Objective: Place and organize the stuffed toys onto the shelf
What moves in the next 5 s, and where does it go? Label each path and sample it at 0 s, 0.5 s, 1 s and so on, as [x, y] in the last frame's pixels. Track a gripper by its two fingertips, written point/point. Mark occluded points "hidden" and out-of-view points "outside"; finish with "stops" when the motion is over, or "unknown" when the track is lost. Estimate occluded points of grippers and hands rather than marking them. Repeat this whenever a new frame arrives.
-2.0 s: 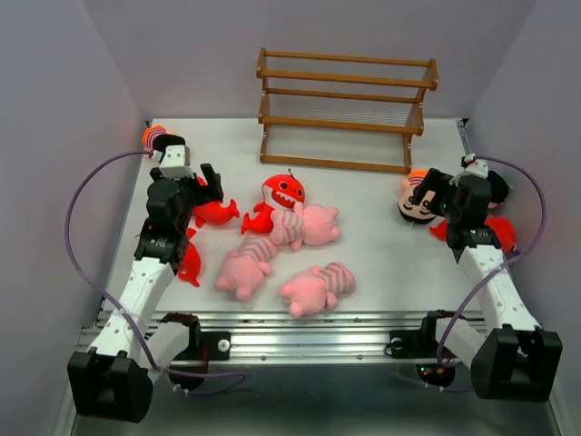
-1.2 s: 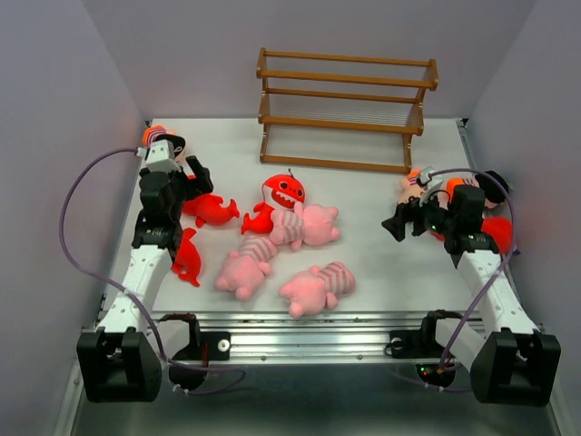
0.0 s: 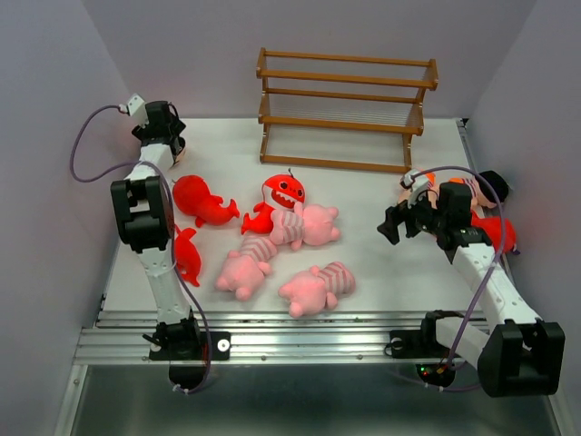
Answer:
boy doll with orange shorts: [167, 145] [168, 145] [191, 153] [226, 176] [288, 220] [335, 250] [345, 249] [344, 250] [341, 225] [344, 193] [355, 176]
robot's left gripper: [158, 141]/[173, 125] [168, 145]/[169, 144] [184, 136]/[184, 136] [210, 160]/[210, 160] [275, 218]/[275, 218] [326, 242]/[326, 242] [339, 240]/[339, 240] [344, 236]/[344, 236] [304, 192]/[318, 203] [295, 210]/[309, 219] [330, 205]/[345, 209]
robot's right gripper: [377, 227]/[398, 211] [376, 228]/[398, 211] [378, 227]/[401, 210] [370, 253]/[379, 223] [369, 242]/[369, 204] [372, 251]/[368, 214] [376, 264]/[373, 235] [367, 247]/[367, 246] [362, 237]/[362, 236] [373, 187]/[373, 187] [369, 187]/[369, 187]

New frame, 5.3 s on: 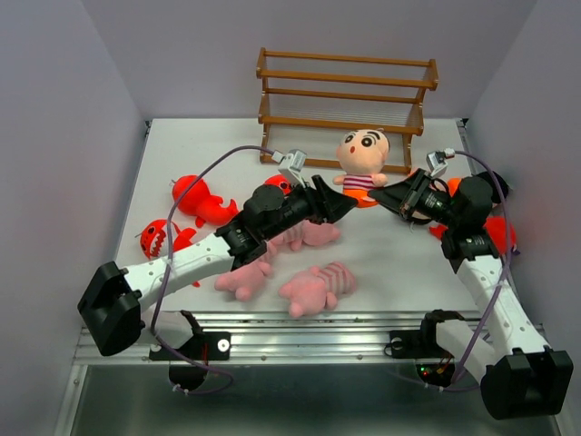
boy doll with orange shorts: [362, 164] [368, 164] [365, 165] [365, 182] [368, 193] [383, 173] [387, 154] [376, 139] [366, 134] stops
robot's left gripper: [341, 198]/[357, 200] [355, 195]/[362, 195] [359, 194]/[360, 194] [350, 205]/[351, 205] [361, 217]/[361, 217] [377, 193]/[378, 193] [385, 171]/[385, 171] [374, 154]/[374, 154] [364, 151]/[364, 151] [362, 154]/[365, 154] [360, 155]/[369, 154]
robot's right gripper: [368, 192]/[368, 192] [370, 193]/[370, 193] [372, 193]/[372, 198] [386, 181]/[408, 177] [402, 184]/[431, 184] [412, 190]/[441, 193] [416, 189]/[446, 193] [418, 190]/[447, 194] stops

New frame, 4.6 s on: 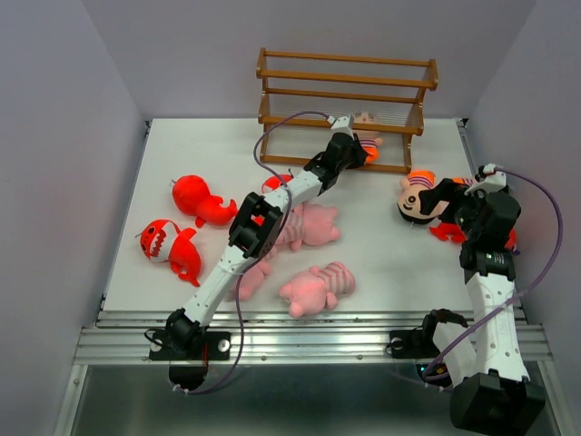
robot's left gripper: [362, 155]/[366, 154] [359, 155]/[369, 154] [360, 155]/[369, 154] [363, 156]/[364, 156] [365, 156]/[367, 156] [358, 159]/[373, 158] [355, 155]/[374, 155] [335, 166]/[357, 169] [268, 165]/[296, 175] [240, 196]/[271, 206] [241, 197]/[272, 207]
robot's right gripper: [421, 191]/[450, 196] [422, 190]/[451, 195] [423, 190]/[452, 195] [424, 189]/[453, 194] [425, 189]/[454, 194] [425, 188]/[454, 194] [427, 188]/[456, 194] [408, 202]/[436, 195] [406, 210]/[430, 199] [414, 207]/[441, 208] [419, 210]/[424, 210]

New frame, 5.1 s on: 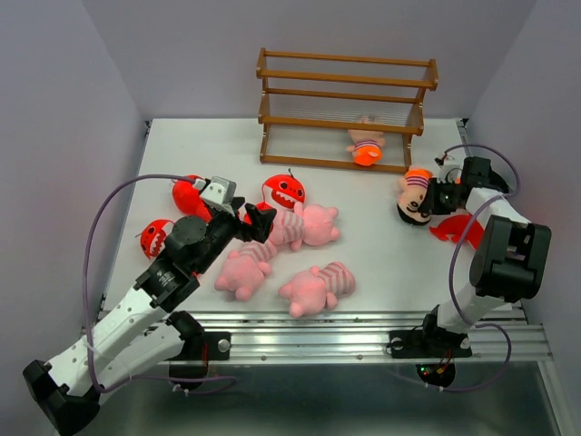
boy doll with orange shorts: [416, 197] [404, 221] [383, 256] [377, 267] [372, 272] [356, 263] [337, 209] [331, 179] [329, 166] [329, 159] [328, 146]
robot's left gripper: [245, 198]/[275, 209] [284, 215]/[303, 239] [315, 228]/[326, 256] [355, 242]/[361, 267] [363, 266]/[363, 267] [338, 259]/[339, 261] [320, 214]/[322, 213] [318, 186]/[320, 185] [325, 179]/[327, 178] [324, 169]/[326, 167] [321, 154]/[322, 152]
robot's right gripper: [419, 210]/[421, 210] [421, 226]/[422, 224] [401, 261]/[401, 257] [398, 267]/[398, 264] [397, 275]/[396, 268] [386, 256]/[400, 226] [396, 218]/[427, 209] [406, 203]/[436, 202] [409, 201]/[440, 200] stops

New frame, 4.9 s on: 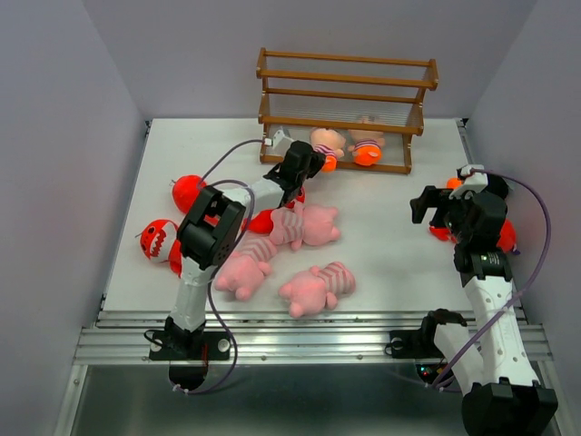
robot's left gripper: [321, 157]/[322, 156] [323, 153]/[324, 151] [326, 150]/[327, 148] [323, 157]/[332, 144] [320, 164]/[330, 147] [319, 164]/[331, 146] [310, 168]/[323, 153] [288, 143]/[311, 139] [220, 175]/[253, 182] [203, 198]/[237, 204] [215, 200]/[247, 208]
robot's right gripper: [412, 199]/[443, 199] [411, 200]/[442, 200] [411, 200]/[442, 200] [411, 200]/[442, 201] [412, 200]/[443, 200] [413, 200]/[444, 200] [410, 202]/[441, 199] [388, 223]/[411, 206] [380, 240]/[396, 219] [387, 243]/[404, 225] [425, 211]/[454, 207]

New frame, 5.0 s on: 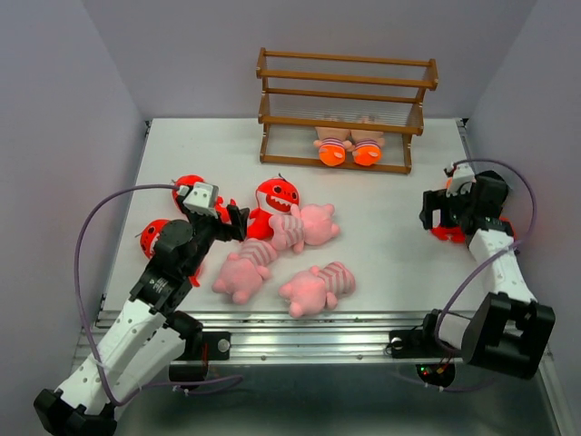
boy doll with orange shorts: [479, 189] [479, 189] [479, 189] [422, 180] [394, 186] [384, 202] [365, 197] [340, 193] [347, 199] [352, 206] [354, 212]
robot's left gripper: [215, 200]/[247, 208] [210, 201]/[243, 206] [211, 201]/[243, 207] [259, 196]/[279, 202] [332, 205]/[347, 199] [365, 202]/[382, 194] [372, 202]/[378, 201] [338, 200]/[344, 205] [341, 221]/[344, 228] [351, 221]/[353, 227] [349, 219]/[359, 239]
robot's right gripper: [421, 215]/[450, 209] [449, 191]/[479, 183] [463, 188]/[463, 188] [439, 151]/[441, 151] [385, 199]/[386, 198] [384, 208]/[385, 207] [376, 229]/[390, 208] [379, 218]/[391, 200] [372, 187]/[383, 182] [361, 203]/[371, 199] [367, 204]/[367, 204]

